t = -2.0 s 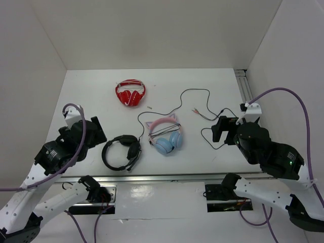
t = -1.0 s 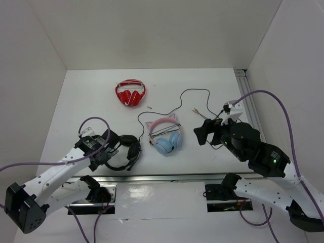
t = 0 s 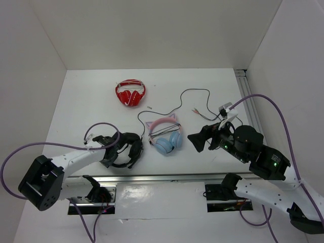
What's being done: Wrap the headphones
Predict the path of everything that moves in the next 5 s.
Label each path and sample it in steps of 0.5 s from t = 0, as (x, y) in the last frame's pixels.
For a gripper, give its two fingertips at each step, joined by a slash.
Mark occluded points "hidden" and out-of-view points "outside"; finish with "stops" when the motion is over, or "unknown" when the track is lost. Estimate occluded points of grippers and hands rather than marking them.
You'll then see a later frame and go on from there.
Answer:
black wired headset: (125, 150) (122, 148) (126, 114) (115, 101) (121, 106) (112, 101) (107, 93) (112, 84) (105, 96) (94, 90) (90, 90)
robot's left gripper: (108, 164)/(111, 160) (108, 163)/(108, 162) (102, 121)/(103, 120) (91, 101)/(93, 101) (96, 106)/(97, 106) (87, 103)/(89, 103) (89, 108)/(90, 107) (95, 102)/(96, 101) (90, 117)/(91, 115) (77, 111)/(78, 109) (74, 111)/(74, 109)
robot's right gripper: (188, 135)/(203, 127) (187, 135)/(203, 127) (177, 130)/(190, 119) (155, 119)/(170, 107) (161, 105)/(162, 104) (158, 114)/(159, 113) (150, 110)/(150, 110) (138, 128)/(138, 128) (125, 139)/(125, 139) (131, 142)/(131, 142) (128, 141)/(128, 141)

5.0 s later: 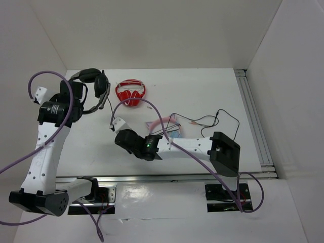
black wired headset: (90, 90) (91, 91) (105, 101) (125, 115) (133, 121) (139, 126) (145, 129) (146, 139) (132, 123) (116, 79) (99, 60)
robot's left gripper: (74, 111)/(75, 110) (76, 111)/(77, 110) (87, 115)/(88, 114) (108, 122)/(109, 121) (110, 123)/(112, 122) (120, 127)/(121, 127) (120, 131)/(122, 131) (124, 133)/(126, 133) (108, 117)/(109, 118) (87, 83)/(89, 82) (75, 70)/(77, 69)
robot's right gripper: (128, 141)/(128, 141) (112, 145)/(112, 145) (103, 144)/(103, 144) (117, 129)/(117, 129) (133, 118)/(133, 118) (147, 112)/(147, 112) (155, 100)/(155, 100) (160, 90)/(160, 89) (135, 100)/(137, 98) (121, 115)/(124, 111) (125, 128)/(125, 128)

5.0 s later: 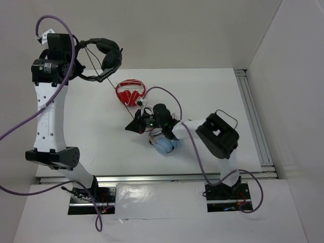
black wired headset: (99, 59) (118, 90) (134, 107) (152, 115) (146, 117) (141, 115) (144, 114) (139, 102) (121, 78) (103, 52) (108, 98)
robot's left gripper: (75, 70)/(77, 69) (84, 94)/(86, 93) (111, 106)/(112, 106) (128, 113)/(129, 114) (123, 113)/(125, 113) (112, 109)/(114, 109) (124, 115)/(125, 115) (115, 92)/(116, 93) (94, 82)/(96, 81) (70, 54)/(72, 53) (88, 109)/(89, 109)
robot's right gripper: (125, 128)/(125, 128) (109, 117)/(109, 117) (146, 92)/(146, 92) (154, 91)/(154, 91) (153, 96)/(153, 96) (164, 97)/(164, 97) (161, 92)/(161, 92) (138, 100)/(139, 98) (119, 117)/(122, 114) (118, 136)/(118, 136) (117, 135)/(117, 135)

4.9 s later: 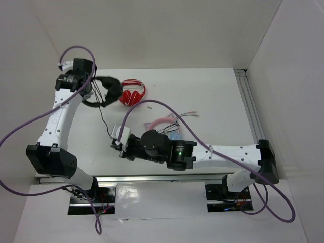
black wired headset: (102, 92) (128, 122) (128, 122) (108, 93) (101, 58) (119, 97) (139, 134) (150, 141) (120, 99) (106, 103) (131, 123)
robot's left gripper: (81, 99)/(82, 98) (108, 122)/(109, 122) (110, 122)/(112, 122) (81, 92)/(83, 92) (69, 66)/(71, 65) (92, 114)/(93, 114) (118, 134)/(120, 134) (133, 137)/(134, 137) (99, 108)/(101, 107) (86, 113)/(87, 112) (110, 122)/(112, 122)
robot's right gripper: (111, 145)/(111, 145) (152, 96)/(152, 96) (158, 82)/(158, 82) (118, 112)/(121, 108) (127, 131)/(127, 131) (123, 138)/(123, 138) (170, 97)/(170, 97) (168, 88)/(168, 88) (143, 134)/(143, 134) (126, 167)/(126, 167) (132, 106)/(132, 106)

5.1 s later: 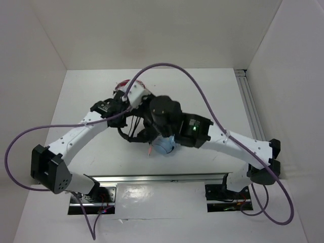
black wired headset: (137, 127) (138, 132) (121, 111) (119, 102) (116, 98) (109, 95) (112, 94) (126, 119) (137, 136) (144, 142) (138, 126)
robot's left gripper: (118, 124)/(119, 125) (116, 123)/(118, 124) (93, 101)/(95, 101) (94, 100)/(96, 99) (91, 99)/(93, 99) (87, 101)/(89, 101) (84, 91)/(86, 90) (103, 122)/(104, 122) (123, 132)/(125, 132) (126, 131)/(127, 131) (120, 120)/(121, 120)
robot's right gripper: (141, 93)/(141, 93) (167, 76)/(167, 76) (121, 106)/(121, 106) (118, 137)/(119, 135) (123, 142)/(125, 139) (124, 137)/(125, 136) (117, 167)/(118, 166) (126, 143)/(127, 142) (162, 121)/(162, 120) (162, 120)/(164, 118) (163, 113)/(175, 102)

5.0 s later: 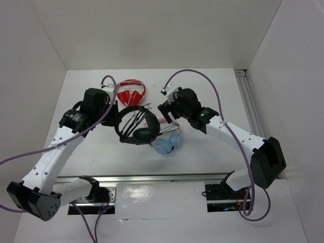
black wired headset: (138, 126) (132, 124) (132, 128) (120, 124) (110, 132) (91, 136) (81, 140) (78, 143) stops
robot's left gripper: (120, 120)/(121, 120) (113, 121)/(114, 121) (112, 125)/(113, 125) (101, 124)/(102, 124) (91, 141)/(92, 141) (82, 153)/(82, 152) (73, 169)/(73, 159) (70, 165)/(71, 149) (66, 152)/(72, 134) (76, 154)/(89, 143) (80, 152)/(98, 152)
robot's right gripper: (163, 113)/(175, 102) (169, 106)/(183, 97) (165, 106)/(180, 99) (155, 114)/(169, 105) (153, 127)/(167, 116) (153, 132)/(167, 120) (150, 138)/(162, 126) (148, 142)/(160, 128) (149, 131)/(164, 119) (191, 124)/(207, 118) (191, 132)/(209, 126)

